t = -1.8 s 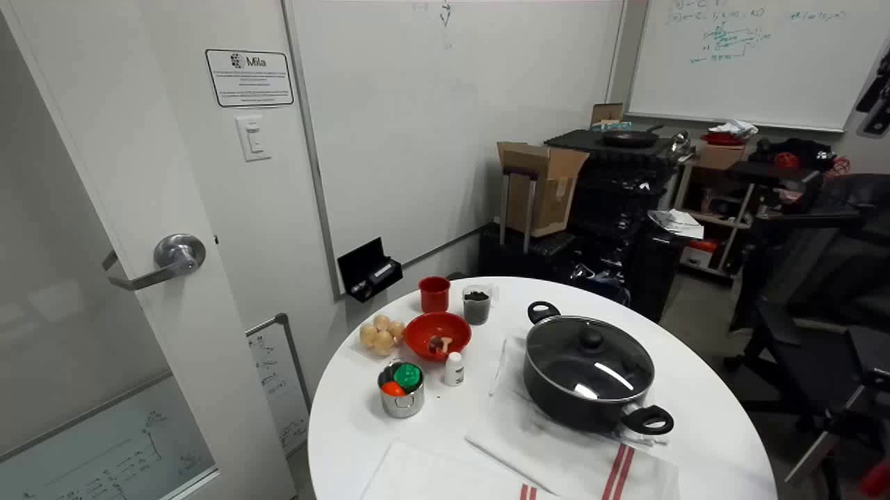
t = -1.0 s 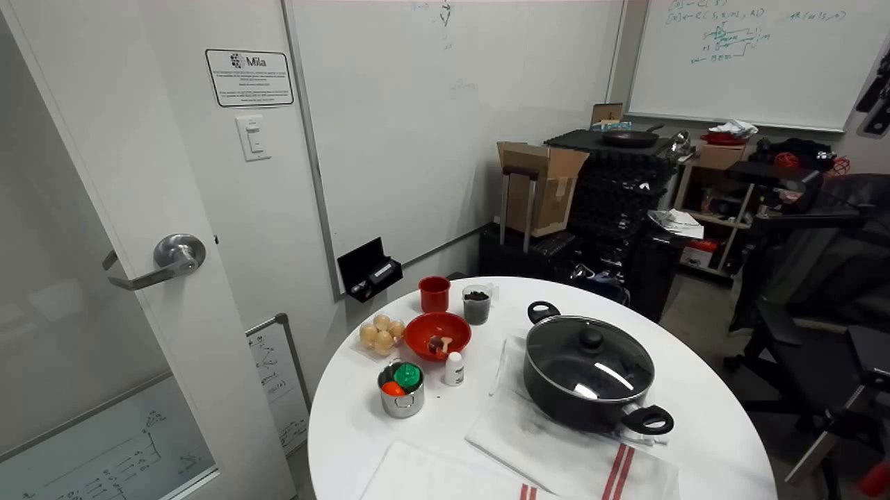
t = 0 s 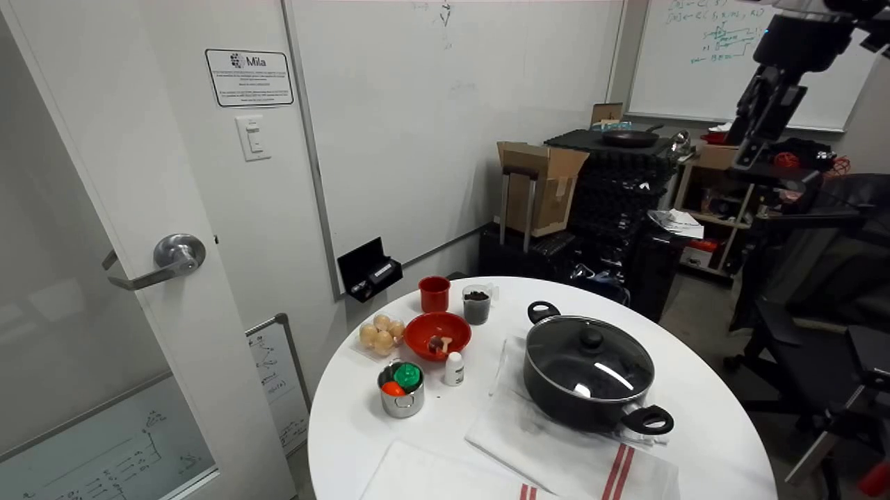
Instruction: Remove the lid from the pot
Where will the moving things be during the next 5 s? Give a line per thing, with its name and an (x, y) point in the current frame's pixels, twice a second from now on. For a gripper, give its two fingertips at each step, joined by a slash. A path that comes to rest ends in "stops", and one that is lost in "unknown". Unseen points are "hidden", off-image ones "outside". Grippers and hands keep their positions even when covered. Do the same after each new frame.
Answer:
gripper: (731, 143)/(737, 166) (653, 184)/(658, 205) (615, 223)/(619, 244) (588, 255)/(589, 276) (578, 286)/(580, 309) (586, 313)/(587, 337) (592, 325)/(593, 349) (592, 328)/(593, 351) (590, 333)/(590, 349) (589, 334)/(589, 347) (593, 329)/(593, 341)

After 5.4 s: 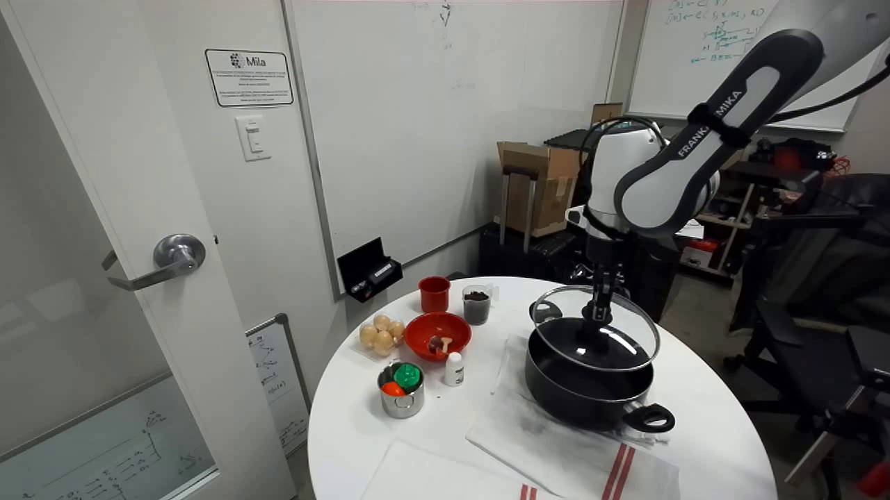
glass pot lid with black knob: (597, 326) (570, 298) (530, 293) (519, 321) (519, 344) (494, 413) (489, 452) (488, 479) stops
gripper: (596, 306)/(597, 319) (572, 272)/(575, 287) (526, 265)/(534, 281) (516, 288)/(529, 305) (513, 313)/(528, 331) (485, 377)/(503, 397) (472, 420)/(491, 440) (478, 448)/(497, 467) (477, 450)/(495, 468) (469, 443)/(502, 477) (459, 435)/(494, 472)

